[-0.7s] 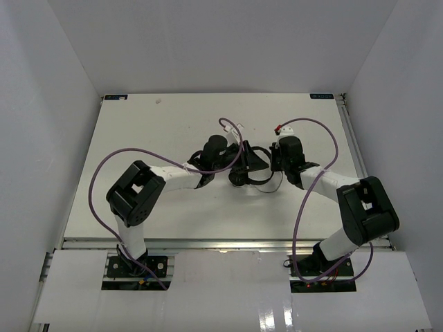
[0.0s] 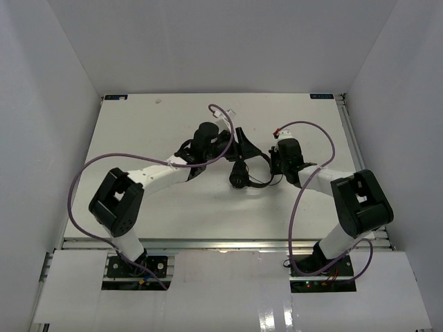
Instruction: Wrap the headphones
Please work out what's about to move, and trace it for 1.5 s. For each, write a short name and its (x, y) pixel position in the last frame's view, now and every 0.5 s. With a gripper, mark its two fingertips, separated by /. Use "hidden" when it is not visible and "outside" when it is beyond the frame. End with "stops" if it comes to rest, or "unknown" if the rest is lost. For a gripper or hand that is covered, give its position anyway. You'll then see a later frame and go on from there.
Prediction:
robot's left gripper: (252, 153)/(261, 152) (214, 158)/(227, 162) (185, 172)/(201, 178) (188, 184)/(205, 195)
robot's right gripper: (270, 165)/(270, 165) (270, 153)/(273, 153) (263, 150)/(281, 140) (281, 167)/(300, 155)

